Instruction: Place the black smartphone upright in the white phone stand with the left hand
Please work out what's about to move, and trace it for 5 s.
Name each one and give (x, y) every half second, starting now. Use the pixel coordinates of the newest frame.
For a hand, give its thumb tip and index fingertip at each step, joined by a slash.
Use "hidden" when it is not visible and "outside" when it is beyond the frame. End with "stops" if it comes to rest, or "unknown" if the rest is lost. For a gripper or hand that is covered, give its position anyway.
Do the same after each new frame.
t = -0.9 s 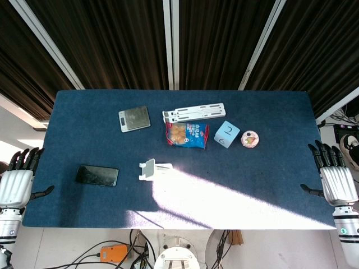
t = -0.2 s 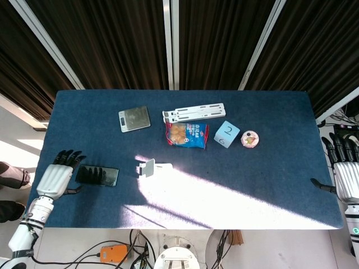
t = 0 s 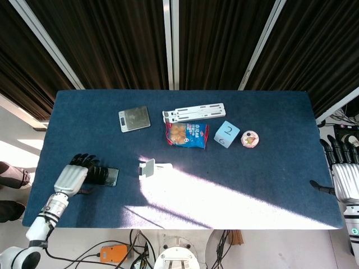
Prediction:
black smartphone: (97, 175) (97, 175) (99, 174) (103, 169) (123, 162) (141, 164) (148, 166) (149, 166) (151, 167) stops
left robot hand: (93, 189)/(99, 161) (98, 188)/(105, 162) (101, 185)/(107, 164) (108, 179)/(113, 160) (126, 173)/(129, 149) (144, 174)/(146, 151) (152, 176)/(153, 153) (153, 177)/(154, 154) (155, 177)/(156, 155) (156, 178)/(156, 151) (149, 183)/(149, 147)
right robot hand: (310, 181)/(320, 140) (310, 183)/(320, 141) (309, 184)/(320, 143) (310, 184)/(321, 143) (313, 184)/(324, 143) (314, 186)/(326, 145) (314, 187)/(326, 146) (314, 187)/(327, 146) (315, 187)/(328, 147) (316, 187)/(329, 147) (318, 188)/(332, 147)

